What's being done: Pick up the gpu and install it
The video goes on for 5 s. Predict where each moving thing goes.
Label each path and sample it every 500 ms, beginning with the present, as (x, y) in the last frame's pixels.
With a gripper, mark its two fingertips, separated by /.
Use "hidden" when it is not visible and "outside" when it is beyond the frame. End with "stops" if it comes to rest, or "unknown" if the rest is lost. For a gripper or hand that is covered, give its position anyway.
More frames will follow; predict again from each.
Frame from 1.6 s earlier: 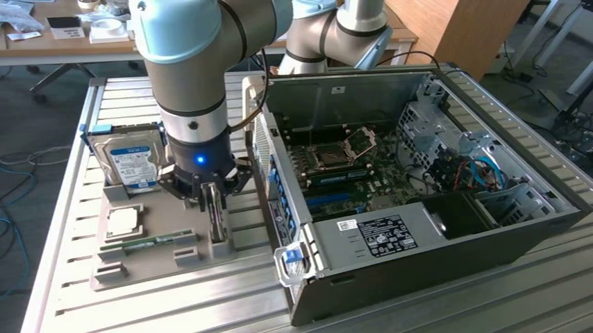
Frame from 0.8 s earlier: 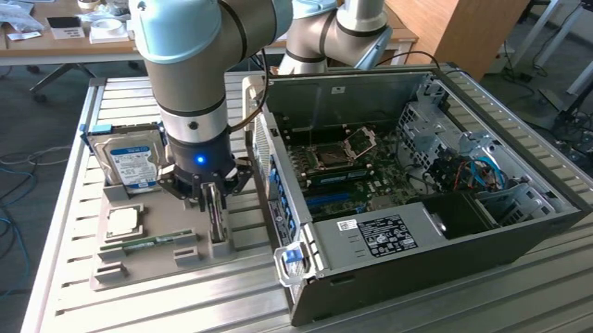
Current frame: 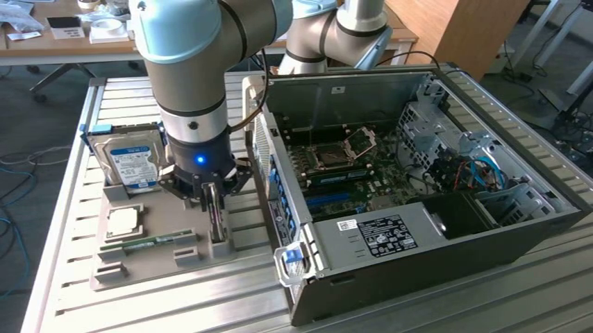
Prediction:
graphics card: (215, 214) (215, 214) (215, 214) (215, 214) (215, 214) (215, 214) (214, 211) (214, 208) (213, 204) (212, 201) (212, 196)
gripper: (224, 205)/(205, 208) (220, 206)/(209, 208) (220, 206)/(209, 208) (220, 206)/(209, 208) (220, 206)/(209, 208) (220, 206)/(209, 208) (219, 204)/(209, 206) (219, 201)/(208, 203) (218, 197)/(208, 199) (218, 194)/(207, 195) (217, 190)/(206, 191)

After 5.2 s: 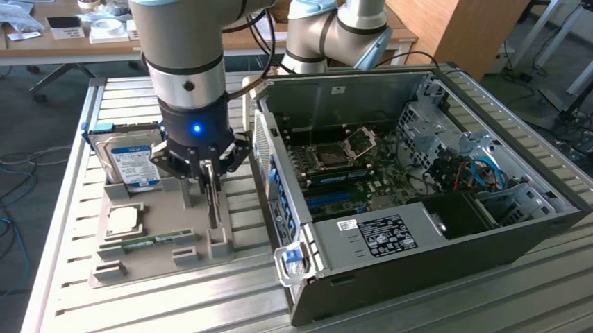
graphics card: (211, 194) (211, 190) (210, 185) (209, 181) (209, 177) (208, 173) (208, 169) (207, 164) (206, 157) (205, 150) (203, 142)
gripper: (217, 188)/(206, 190) (217, 184)/(205, 186) (216, 180)/(204, 182) (216, 176)/(204, 178) (215, 173)/(203, 174) (215, 169)/(202, 170) (214, 165)/(202, 166) (214, 161)/(201, 162) (213, 154)/(200, 156) (212, 147)/(198, 149) (211, 140)/(197, 141)

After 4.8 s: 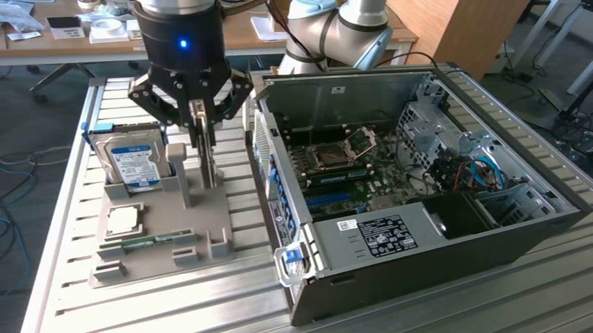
graphics card: (204, 145) (203, 137) (202, 131) (201, 127) (201, 124) (205, 123) (209, 123) (215, 122) (227, 120) (239, 119) (252, 118)
gripper: (211, 143)/(198, 144) (210, 135)/(196, 137) (209, 124)/(194, 126) (208, 123)/(194, 124) (208, 123)/(194, 124) (209, 122)/(195, 124) (214, 122)/(199, 124) (221, 121)/(207, 123) (232, 120)/(219, 121) (244, 119)/(230, 120) (255, 118)/(242, 119)

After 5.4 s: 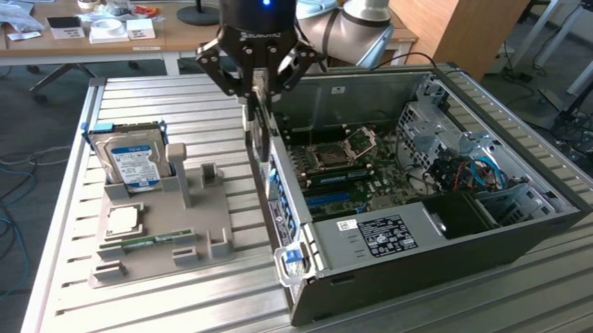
graphics card: (262, 117) (276, 115) (290, 114) (304, 113) (317, 112) (331, 111) (345, 110) (358, 108) (367, 107) stops
gripper: (265, 117)/(252, 118) (278, 115)/(265, 117) (291, 114)/(279, 115) (306, 112)/(294, 114) (321, 111)/(309, 112) (334, 110)/(322, 111) (348, 108)/(336, 109) (361, 107)/(350, 108) (372, 106)/(361, 107) stops

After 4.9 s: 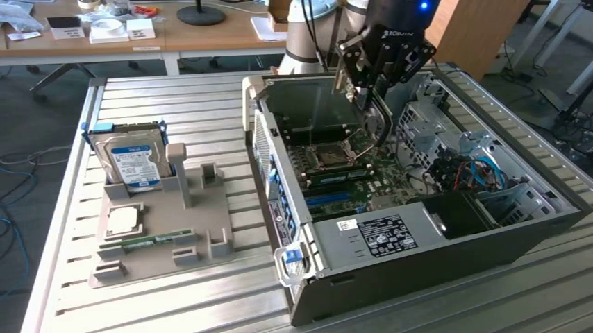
graphics card: (370, 106) (375, 106) (380, 105) (385, 105) (388, 104) (391, 103) (393, 103) (397, 102) (404, 101) (412, 100) (419, 100)
gripper: (373, 105)/(363, 107) (377, 105)/(367, 106) (384, 104)/(374, 105) (390, 104)/(380, 105) (395, 103)/(385, 104) (395, 103)/(385, 104) (397, 103)/(386, 104) (401, 103)/(391, 104) (409, 102)/(399, 103) (418, 101)/(408, 102) (425, 100)/(416, 101)

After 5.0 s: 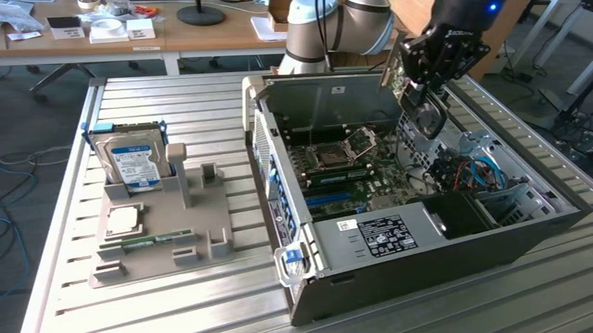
graphics card: (419, 100) (424, 99) (429, 98) (432, 97) stops
gripper: (425, 100)/(416, 101) (431, 100)/(421, 101) (436, 99)/(427, 100) (440, 99)/(431, 100) stops

